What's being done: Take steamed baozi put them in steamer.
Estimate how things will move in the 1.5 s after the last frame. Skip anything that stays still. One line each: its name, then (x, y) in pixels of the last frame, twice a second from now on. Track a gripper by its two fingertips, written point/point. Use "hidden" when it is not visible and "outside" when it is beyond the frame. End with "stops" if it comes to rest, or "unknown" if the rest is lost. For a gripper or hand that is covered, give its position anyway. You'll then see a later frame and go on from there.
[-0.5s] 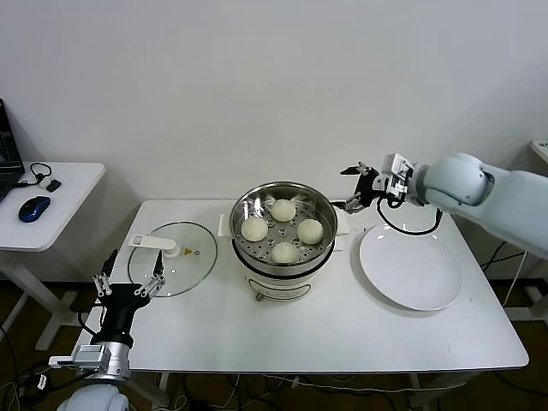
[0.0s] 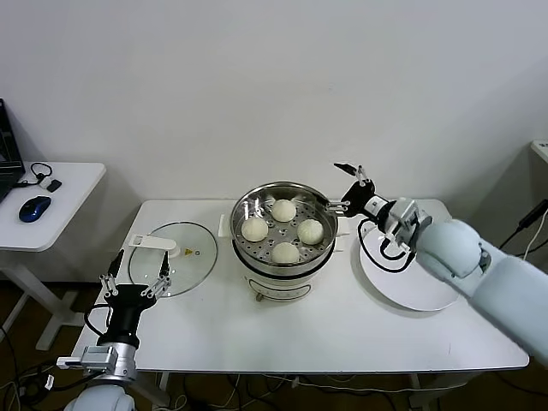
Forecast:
robot's right gripper: (335, 169)/(311, 196) (395, 209)/(360, 220) (427, 253)/(389, 254) (431, 264)/(392, 263)

